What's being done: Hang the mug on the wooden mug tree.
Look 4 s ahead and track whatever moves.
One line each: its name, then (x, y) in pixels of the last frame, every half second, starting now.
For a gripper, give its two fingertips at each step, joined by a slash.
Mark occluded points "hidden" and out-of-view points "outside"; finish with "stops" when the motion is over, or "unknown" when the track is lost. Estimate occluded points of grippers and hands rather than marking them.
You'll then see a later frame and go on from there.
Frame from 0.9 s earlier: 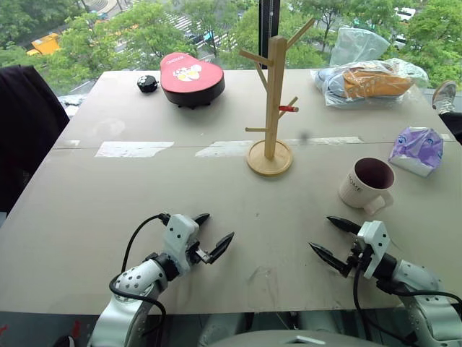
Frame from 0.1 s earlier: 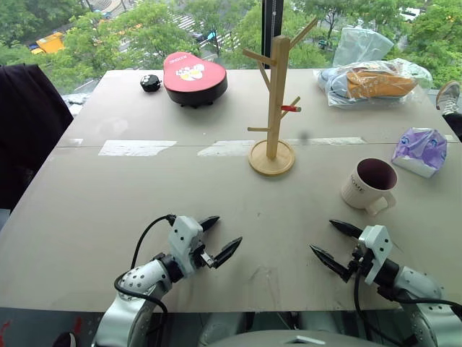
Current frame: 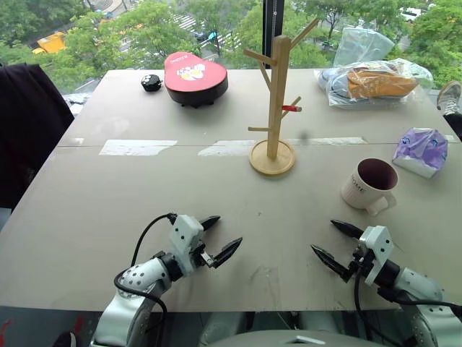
cream mug with dark interior: (369, 186) (365, 184) (362, 182) (358, 198) (344, 187) (307, 153) (294, 134) (288, 133) (283, 132)
left gripper: (220, 216)/(243, 237) (262, 205)/(275, 236) (269, 202)/(281, 235) (262, 201)/(276, 231) (254, 189)/(271, 218) (236, 162)/(259, 188) (231, 146)/(257, 171) (229, 147)/(255, 172) (227, 148)/(254, 172)
right gripper: (311, 245)/(331, 220) (348, 224)/(381, 217) (358, 208)/(393, 206) (370, 206)/(384, 203) (359, 188)/(365, 184) (325, 143)/(327, 136) (311, 125)/(314, 117) (309, 128)/(320, 112) (307, 131)/(325, 108)

